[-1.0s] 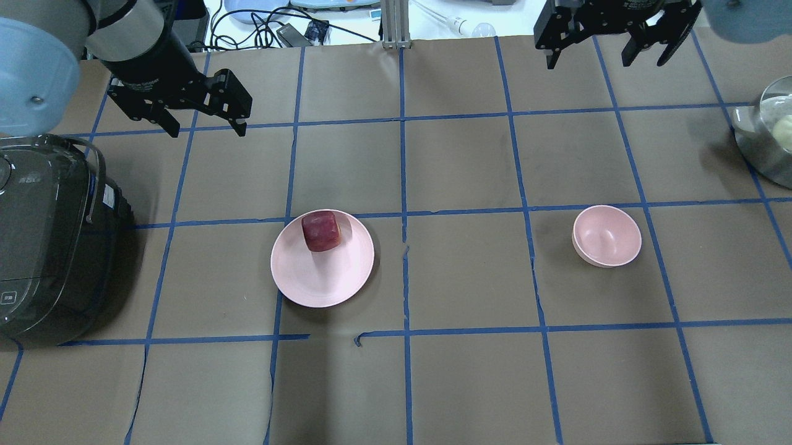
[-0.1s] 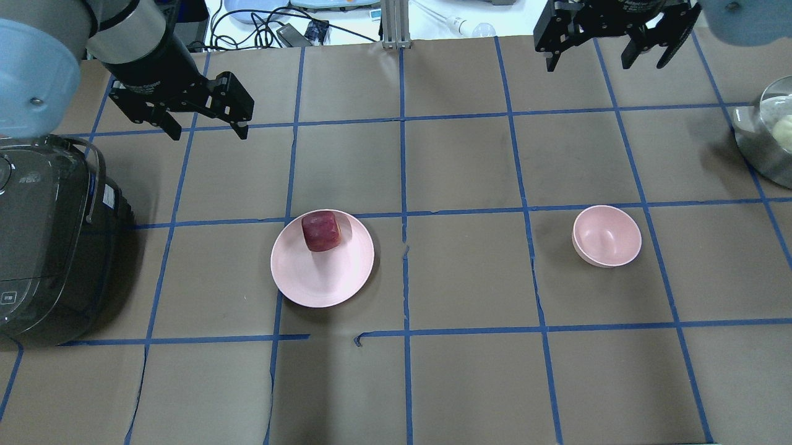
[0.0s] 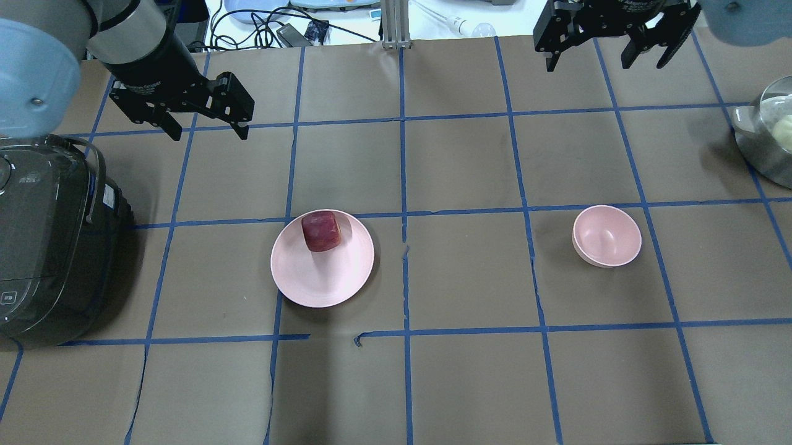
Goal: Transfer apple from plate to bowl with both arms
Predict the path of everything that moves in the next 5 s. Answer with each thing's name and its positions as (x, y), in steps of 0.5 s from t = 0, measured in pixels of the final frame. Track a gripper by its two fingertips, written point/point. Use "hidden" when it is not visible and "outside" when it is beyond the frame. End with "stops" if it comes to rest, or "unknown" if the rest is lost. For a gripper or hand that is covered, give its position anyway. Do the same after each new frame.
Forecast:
red apple: (322, 231) (322, 231) (322, 231) (322, 231) (322, 231) (322, 231) (322, 231) (322, 231) (321, 229) (317, 222) (312, 191)
small pink bowl: (606, 236) (606, 236) (606, 236) (606, 236) (606, 236) (606, 236) (606, 236) (606, 236) (606, 236) (603, 236) (544, 223)
robot's left gripper: (182, 136)/(244, 135) (183, 137)/(244, 136) (185, 138)/(246, 136) (185, 137)/(245, 135) (192, 140)/(252, 138) (258, 166)/(313, 163) (285, 202)/(334, 198) (297, 224)/(342, 217) (305, 232)/(344, 222) (305, 224)/(337, 218) (297, 190)/(331, 184)
robot's right gripper: (553, 64)/(622, 63) (553, 64)/(622, 63) (553, 64)/(622, 63) (553, 64)/(621, 63) (553, 65)/(622, 63) (576, 74)/(643, 71) (624, 139)/(683, 135) (632, 215)/(678, 213) (618, 238)/(645, 237) (630, 236)/(633, 236) (570, 225)/(572, 225)

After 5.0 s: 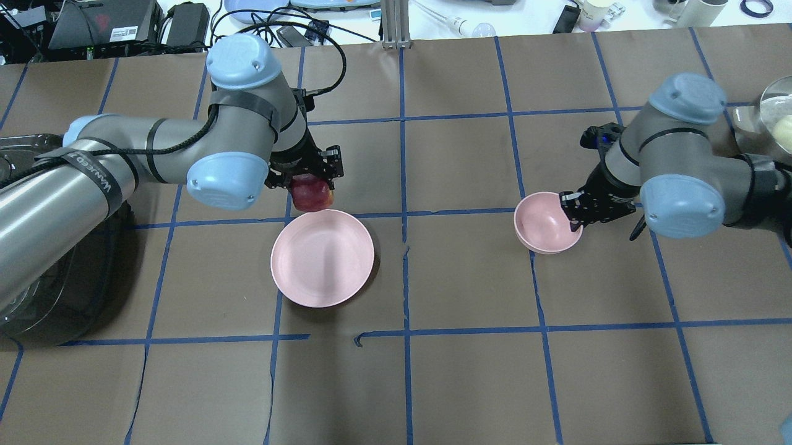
red apple: (311, 192) (334, 177) (368, 184) (403, 193) (427, 203) (447, 215) (467, 226) (475, 235) stops
small pink bowl: (548, 222) (483, 231) (475, 235) stops
robot's left gripper: (297, 193)/(331, 186) (319, 175)/(354, 168) (353, 184)/(390, 178) (384, 192)/(419, 182) (421, 202)/(456, 192) (445, 216)/(479, 207) (454, 226)/(488, 216) (455, 235)/(489, 226) (452, 236)/(486, 228) (444, 220)/(488, 214) (389, 186)/(438, 186)
robot's right gripper: (576, 225)/(578, 226) (507, 235)/(510, 235) (506, 216)/(535, 221) (563, 137)/(619, 140) (579, 90)/(646, 90) (565, 86)/(633, 84) stops

